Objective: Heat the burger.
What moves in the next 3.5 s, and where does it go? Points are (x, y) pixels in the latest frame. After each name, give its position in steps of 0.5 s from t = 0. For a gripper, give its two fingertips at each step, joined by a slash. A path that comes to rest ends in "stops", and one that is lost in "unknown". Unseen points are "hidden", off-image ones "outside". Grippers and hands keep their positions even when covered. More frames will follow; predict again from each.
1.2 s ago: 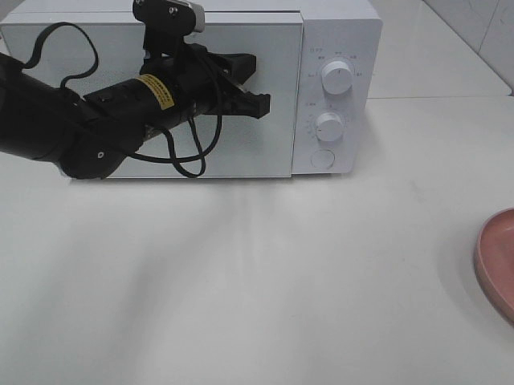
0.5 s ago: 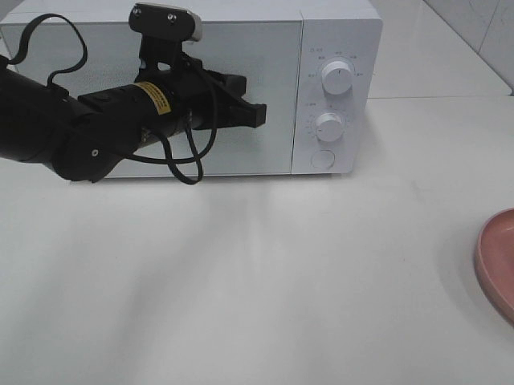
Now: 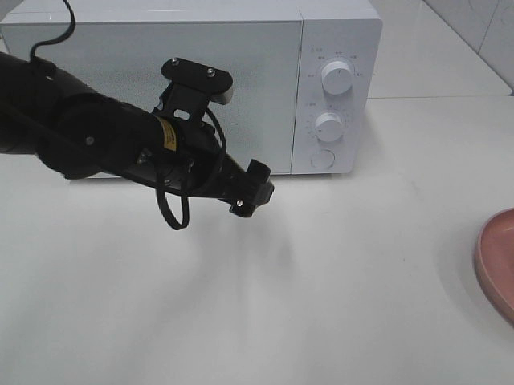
black robot gripper: (269, 194)/(266, 172) (206, 240)/(210, 201) (96, 215)/(94, 183) outside outside outside outside outside

